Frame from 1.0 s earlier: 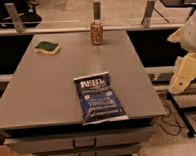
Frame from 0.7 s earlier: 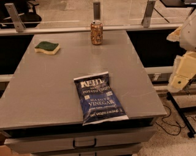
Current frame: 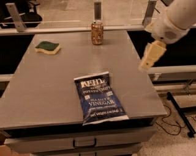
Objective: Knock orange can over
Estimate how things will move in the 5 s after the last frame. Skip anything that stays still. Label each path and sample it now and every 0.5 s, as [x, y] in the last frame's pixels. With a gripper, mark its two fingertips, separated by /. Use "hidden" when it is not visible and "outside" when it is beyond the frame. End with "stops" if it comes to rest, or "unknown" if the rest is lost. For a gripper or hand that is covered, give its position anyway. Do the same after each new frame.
orange can: [97, 33] [97, 33] [97, 33] [97, 33] [97, 33] [97, 33] [97, 33] [97, 32] [96, 31] [100, 28] [103, 29]
robot gripper: [142, 69]/[145, 29] [131, 62]/[139, 23] [126, 58]/[137, 21] [119, 52]/[134, 25] [109, 46]/[126, 26] [101, 42]/[118, 25] [92, 39]/[108, 24] [89, 35]/[100, 24] [89, 31]/[94, 25] [94, 29]/[97, 23] [97, 32]/[100, 25]

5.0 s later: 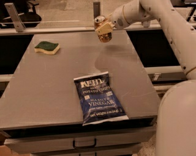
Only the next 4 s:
orange can: [103, 29] [104, 34] [102, 39] [99, 43] [96, 48] [87, 51] [88, 53] [87, 52] [86, 51]
robot gripper: [97, 32]/[100, 25] [98, 38]/[100, 31] [97, 44]/[98, 36] [95, 49]/[96, 40] [93, 54]/[93, 45] [96, 61]/[90, 30] [98, 59]/[94, 29] [113, 44]/[120, 18] [127, 30]/[146, 7]

